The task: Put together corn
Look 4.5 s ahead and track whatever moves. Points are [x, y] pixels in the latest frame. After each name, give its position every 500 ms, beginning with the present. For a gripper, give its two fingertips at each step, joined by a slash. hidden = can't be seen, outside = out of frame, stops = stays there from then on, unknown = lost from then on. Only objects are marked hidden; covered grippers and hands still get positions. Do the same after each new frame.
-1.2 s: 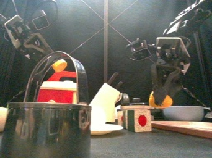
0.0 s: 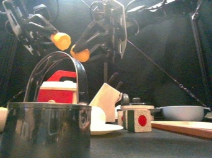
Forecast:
yellow toy corn piece: [61, 41] [66, 46] stops
yellow toy corn piece: [80, 53] [78, 55] [76, 53] [75, 53] [74, 52] [73, 52] [72, 52] [71, 53] [70, 55] [70, 54]
left gripper: [59, 33]/[54, 46] [65, 38]/[60, 49] [66, 39]/[60, 49] stops
right gripper: [73, 51]/[83, 60] [70, 54]/[81, 62] [68, 51]/[79, 60] [67, 51]/[78, 60] [65, 50]/[76, 59] [65, 50]/[76, 59] [64, 50]/[75, 58] [63, 51]/[73, 59] stops

